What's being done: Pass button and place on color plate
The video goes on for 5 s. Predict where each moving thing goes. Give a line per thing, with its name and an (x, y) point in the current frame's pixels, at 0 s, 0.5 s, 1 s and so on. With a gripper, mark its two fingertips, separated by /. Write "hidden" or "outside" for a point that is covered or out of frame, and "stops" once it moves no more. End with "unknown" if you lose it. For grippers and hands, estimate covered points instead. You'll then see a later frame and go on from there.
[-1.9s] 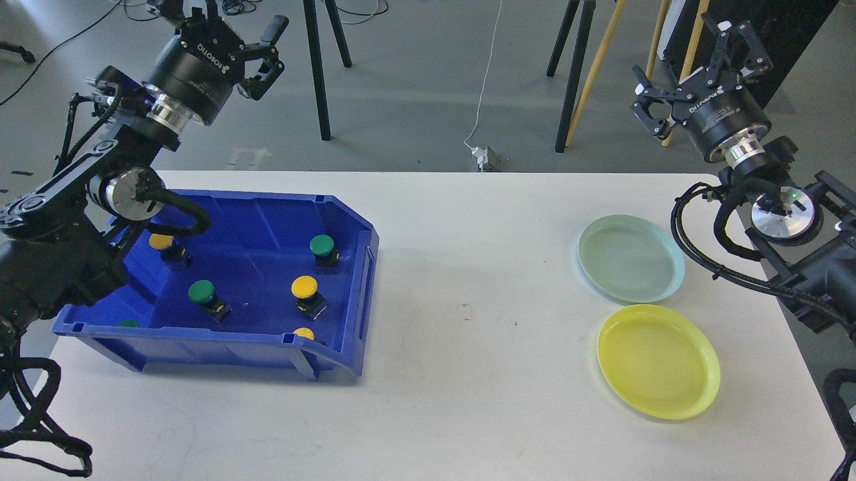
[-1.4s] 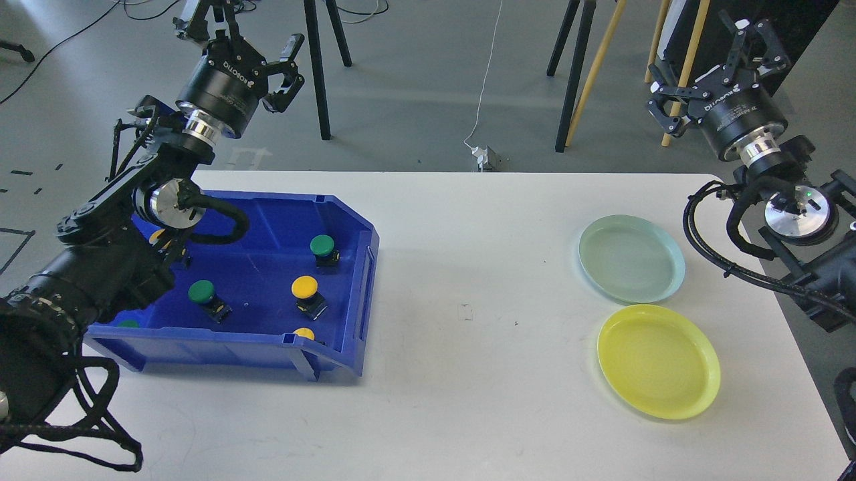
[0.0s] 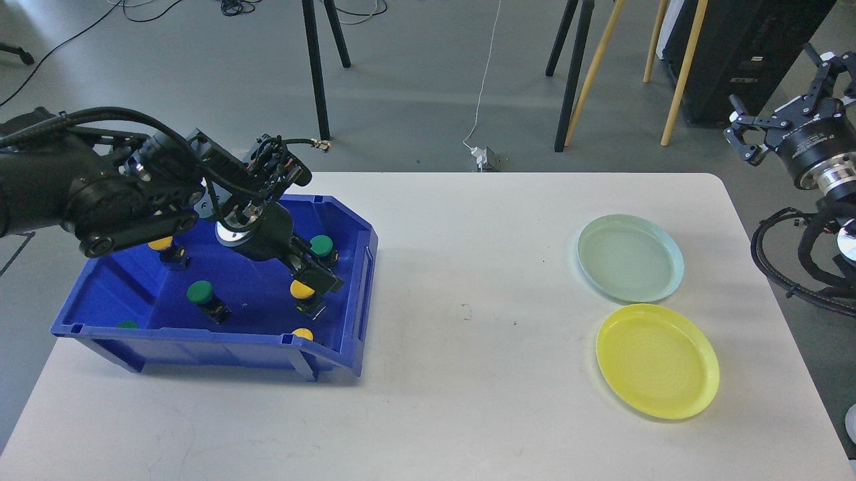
yellow push button: (309, 297) (309, 297) (309, 297) (310, 297) (304, 261) (351, 135) (595, 127) (607, 141) stops
robot's left gripper: (329, 283)/(297, 250) (319, 297)/(286, 268) (318, 301)/(288, 275) (311, 295)/(303, 287) (292, 277)/(291, 276) (330, 127)/(329, 127) (570, 119)/(569, 121) (582, 140)/(581, 141) (579, 138)/(578, 140) stops
robot's right gripper: (805, 47)/(737, 93) (811, 48)/(741, 94) (809, 56)/(740, 101) (809, 58)/(741, 103) (809, 58)/(741, 103) (827, 58)/(756, 102) (824, 72)/(762, 124) (656, 69)/(612, 135) (648, 87)/(601, 159) (627, 106)/(596, 154) (595, 132)/(595, 133)

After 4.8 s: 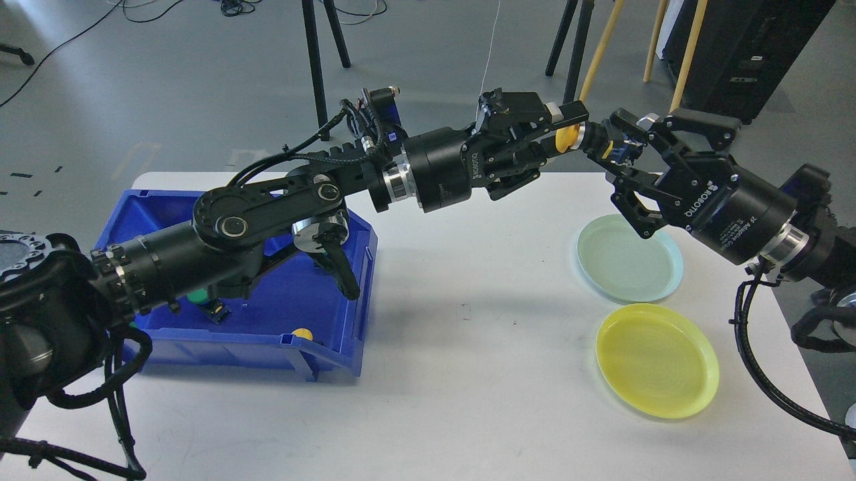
yellow push button: (601, 140) (606, 154) (619, 190) (641, 261) (662, 327) stops
green push button: (209, 301) (209, 301) (209, 301) (209, 301) (209, 301) (209, 301) (209, 301) (209, 301) (210, 279) (250, 140) (555, 80)
robot's left gripper: (575, 136)/(574, 138) (567, 95)/(558, 152) (550, 79)/(547, 141) (453, 32)/(452, 95) (311, 138)/(275, 140) (249, 267)/(212, 237) (222, 300)/(186, 270) (214, 304)/(186, 282) (204, 295)/(204, 295) (223, 138)/(223, 138) (567, 46)/(567, 46)
robot's right gripper: (602, 130)/(600, 133) (593, 135)/(593, 135) (653, 229)/(653, 230) (680, 328)/(659, 355) (687, 280)/(643, 326) (810, 59)/(734, 113) (806, 67)/(732, 120) (805, 77)/(732, 129) (803, 96)/(732, 145) (805, 103)/(736, 153) (795, 103)/(731, 157)

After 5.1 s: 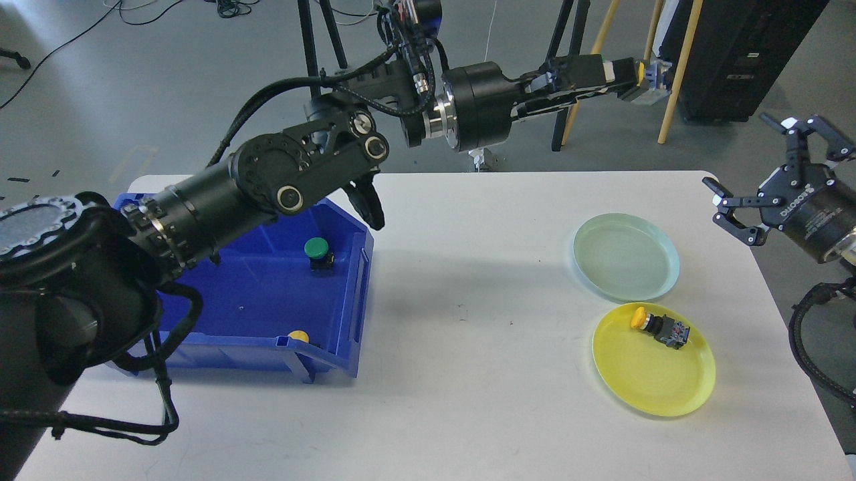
green push button: (637, 77) (592, 120) (581, 125) (580, 122) (577, 118) (596, 129) (649, 164) (695, 202) (653, 240) (610, 253) (596, 257)
robot's left gripper: (611, 81)/(611, 81) (568, 136)/(568, 136) (565, 132)/(565, 132) (564, 132)/(564, 132) (562, 126)/(562, 126) (567, 118)/(540, 132) (567, 105)/(537, 126) (560, 86)/(533, 116) (547, 52)/(527, 94) outside/(396, 38) (237, 18)/(276, 75)
robot's right gripper: (770, 112)/(714, 169) (711, 111)/(669, 175) (602, 101)/(576, 166) (598, 90)/(572, 149) (577, 108)/(575, 112) (569, 113)/(568, 114) (596, 116)/(596, 117) (698, 199)/(697, 199) (652, 232)/(648, 252) (667, 195)/(649, 244) (768, 47)/(704, 97)

